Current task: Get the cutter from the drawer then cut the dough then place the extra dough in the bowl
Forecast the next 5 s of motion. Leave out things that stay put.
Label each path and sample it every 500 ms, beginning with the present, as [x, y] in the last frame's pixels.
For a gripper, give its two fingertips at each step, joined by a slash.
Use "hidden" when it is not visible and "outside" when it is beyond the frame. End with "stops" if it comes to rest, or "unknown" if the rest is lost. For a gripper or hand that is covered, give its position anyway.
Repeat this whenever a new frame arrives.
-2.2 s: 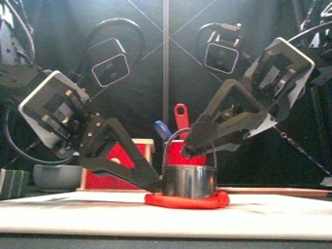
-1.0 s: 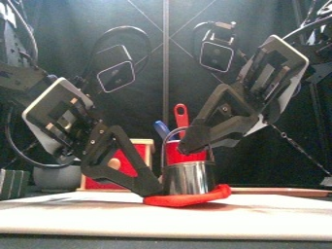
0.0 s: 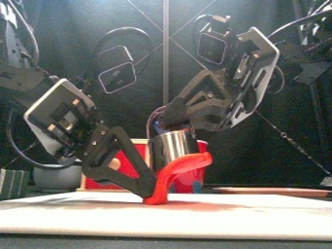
round metal cutter with handle: [172, 143] [171, 134] [171, 126] [179, 129] [198, 147] [212, 166] [217, 175] [218, 176] stops
red dough: [177, 173] [175, 171] [173, 170] [176, 176] [183, 191] [186, 195] [185, 190] [184, 183] [183, 175] [173, 164] [159, 150]
red dough disc: hidden hidden hidden [176, 149] [200, 166] [215, 185] [218, 194] stops
robot's left gripper: [144, 177]/[142, 173] [144, 176]/[142, 172] [144, 177]/[142, 173] [144, 177]/[142, 173] [144, 177]/[142, 173] [147, 159]/[146, 151] [149, 152]/[147, 140] [155, 131]/[153, 116] [159, 118]/[158, 101] [161, 107]/[157, 86] [156, 92]/[149, 66]
robot's right gripper: [170, 103]/[169, 116] [174, 101]/[174, 112] [177, 95]/[177, 106] [182, 100]/[183, 110] [192, 111]/[194, 120] [212, 135]/[214, 142] [214, 124]/[215, 140] [217, 118]/[216, 135] [220, 119]/[217, 136] stops

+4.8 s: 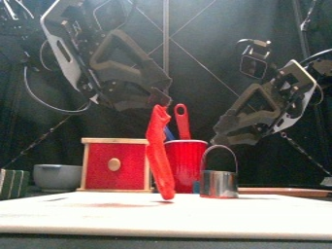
red dough: [160, 151] [158, 148] [153, 160] [149, 172] [144, 185] [138, 192] [137, 193] [137, 193] [138, 193] [116, 160] [95, 127]
robot's left gripper: [156, 96]/[151, 72] [156, 90]/[145, 65] [154, 103]/[140, 96] [150, 120]/[140, 116] [150, 125]/[140, 126] [148, 143]/[141, 150] [150, 159]/[139, 170] [149, 170]/[137, 178] [148, 168]/[140, 174] [131, 118]/[125, 118] [98, 90]/[96, 87]
robot's right gripper: [221, 120]/[218, 136] [221, 120]/[218, 136] [218, 122]/[215, 139] [216, 122]/[214, 139] [213, 124]/[211, 140] [211, 124]/[209, 140] stops

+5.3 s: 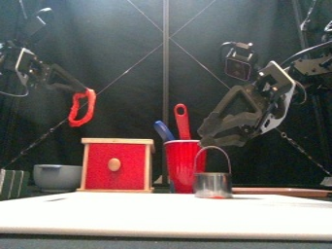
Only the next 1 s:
robot's left gripper: [83, 89]/[82, 86] [64, 120]/[66, 120] [60, 130]/[62, 130]

